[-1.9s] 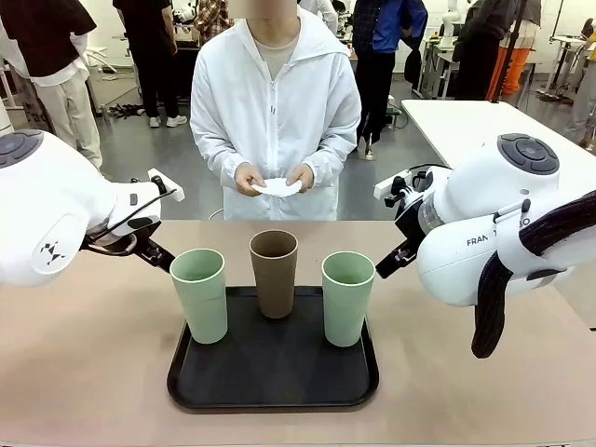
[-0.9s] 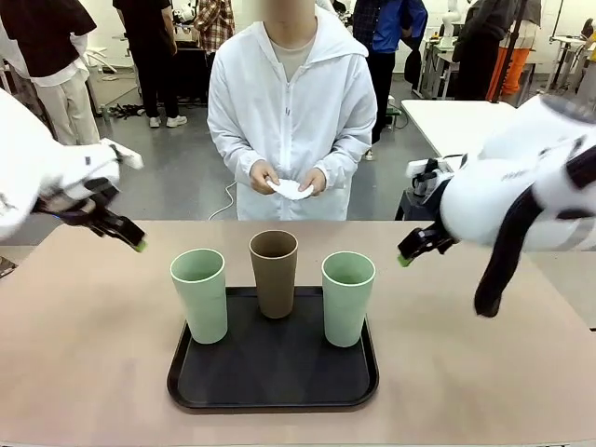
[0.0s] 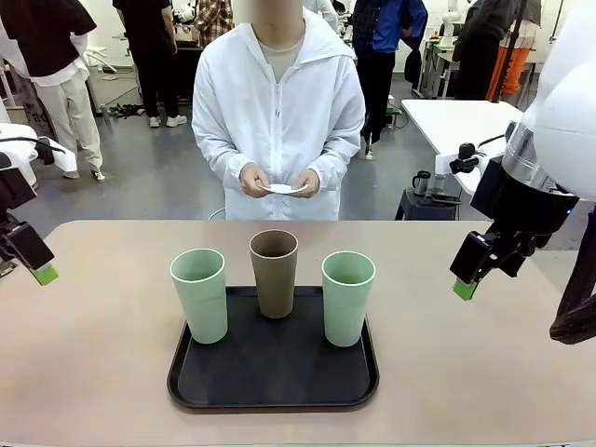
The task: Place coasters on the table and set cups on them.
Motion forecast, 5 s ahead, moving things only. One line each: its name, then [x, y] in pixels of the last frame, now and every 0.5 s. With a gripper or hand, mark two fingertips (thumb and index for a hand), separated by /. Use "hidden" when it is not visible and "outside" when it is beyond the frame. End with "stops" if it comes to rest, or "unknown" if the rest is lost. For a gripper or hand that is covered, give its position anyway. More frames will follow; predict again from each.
white scalloped coaster: [281, 188] [279, 188] [278, 187] [276, 186] [275, 187] [273, 195] [153, 241] [89, 268] [84, 270] stops
white scalloped coaster: [283, 189] [281, 189] [280, 188] [280, 187] [280, 188] [280, 195] [282, 193] [287, 192] [283, 191] [271, 190] [264, 191]
hand on the left: [269, 187]/[270, 193] [267, 186]/[269, 193] [265, 186]/[267, 193] [261, 185]/[263, 192] [258, 186]/[259, 195] [259, 194]/[257, 200] [148, 233]/[142, 233] [85, 260]/[75, 256] [166, 226]/[159, 230] [245, 194]/[244, 201] [254, 191]/[255, 197]
hand on the right: [292, 187]/[289, 194] [291, 185]/[287, 193] [290, 185]/[287, 192] [289, 184]/[286, 191] [289, 186]/[287, 193] [287, 192]/[289, 198] [287, 191]/[289, 198] [292, 190]/[294, 197] [288, 189]/[288, 196] [276, 188]/[275, 195] [269, 189]/[268, 195]
robot's left gripper: [53, 282]/[20, 260] [52, 237]/[39, 242] [50, 179]/[58, 219] [12, 185]/[22, 230] [26, 198]/[31, 243] [27, 200]/[31, 246] [27, 199]/[31, 245] [27, 199]/[31, 245] [27, 199]/[31, 245] [27, 199]/[31, 245] [34, 203]/[37, 236]
robot's right gripper: [505, 273]/[461, 293] [504, 259]/[477, 250] [551, 256]/[560, 213] [587, 269]/outside [594, 271]/outside stops

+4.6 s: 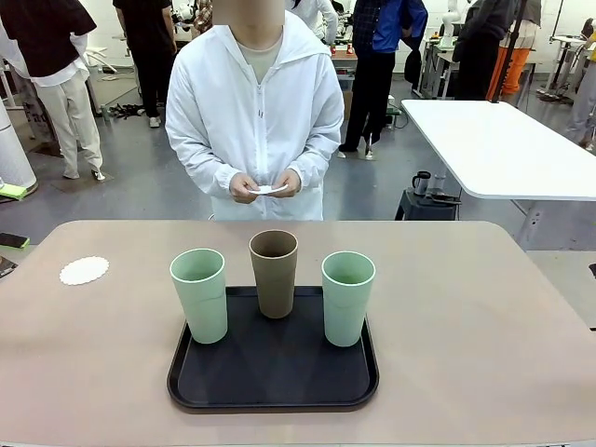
hand on the right: [273, 188]/[272, 195] [268, 189]/[267, 196] [271, 189]/[273, 197] [276, 189]/[278, 197] [280, 190]/[283, 197] stops
robot's left gripper: [27, 199]/[31, 245] [42, 206]/[44, 231] [85, 239]/[87, 219] [126, 269]/[129, 234] [118, 259]/[120, 224] [116, 284]/[129, 250] [133, 291]/[154, 257] [147, 297]/[165, 267] [156, 297]/[171, 267] [155, 298]/[171, 267] [160, 309]/[176, 277]

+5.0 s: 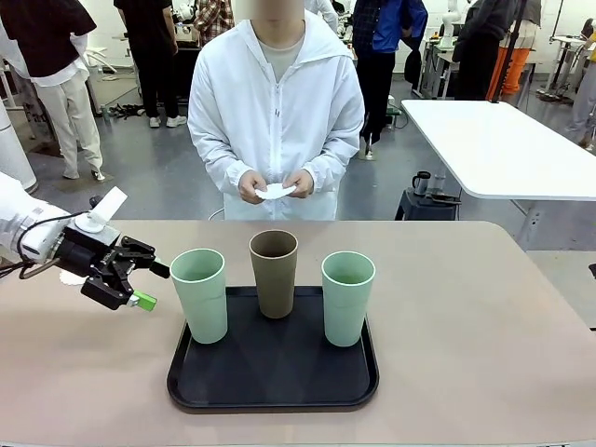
light green cup: [201, 295] [201, 295] [201, 295] [201, 295] [201, 295] [201, 295] [202, 295] [204, 296] [205, 297] [207, 297] [197, 267]
robot's left gripper: [160, 309]/[176, 277] [164, 307]/[181, 274] [168, 315]/[185, 284] [178, 316]/[195, 285] [185, 319]/[202, 288] [191, 322]/[209, 291] [202, 327]/[220, 296] [205, 329]/[223, 297] [208, 330]/[226, 300] [214, 329]/[229, 303] [207, 312]/[224, 284]

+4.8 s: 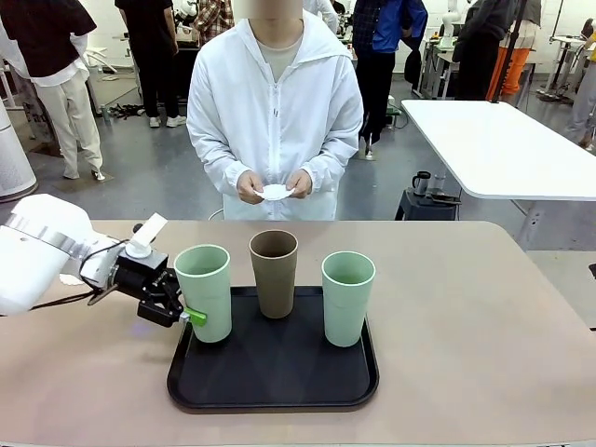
light green cup: [205, 291] [185, 230] [185, 223] [156, 207] [86, 183] [42, 176] [40, 178] [40, 178] [43, 192] [48, 210] [55, 225]
robot's left gripper: [212, 328]/[229, 300] [196, 271]/[213, 243] [194, 253]/[210, 226] [183, 248]/[198, 222] [97, 202]/[104, 181] [58, 200]/[61, 182] [59, 201]/[62, 183] [58, 201]/[62, 183] [60, 207]/[64, 190] [63, 236]/[70, 217] [70, 251]/[76, 233]

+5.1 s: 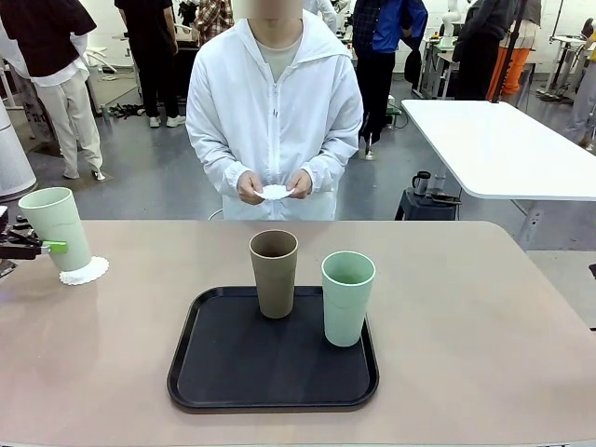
light green cup: [57, 228] [64, 229] [67, 232] [69, 237] stops
robot's left gripper: [71, 250]/[77, 232] [78, 250]/[83, 232] [80, 252]/[84, 235] [82, 256]/[86, 238] [82, 259]/[87, 240] [81, 264]/[87, 244] [74, 271]/[82, 249] [66, 274]/[74, 251] [41, 264]/[49, 239] outside/[3, 210] outside

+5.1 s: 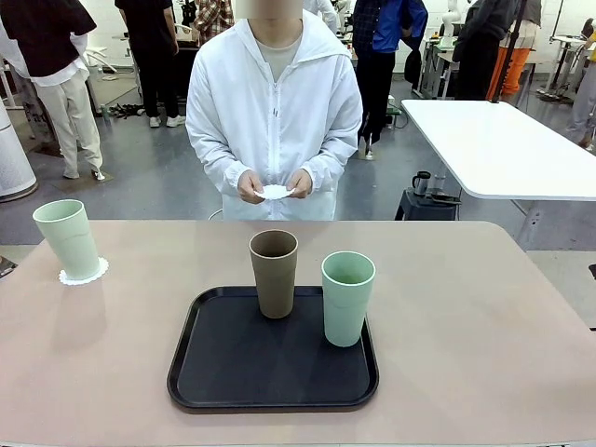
robot's left gripper: outside outside outside outside outside outside [7, 245]/outside outside outside outside outside

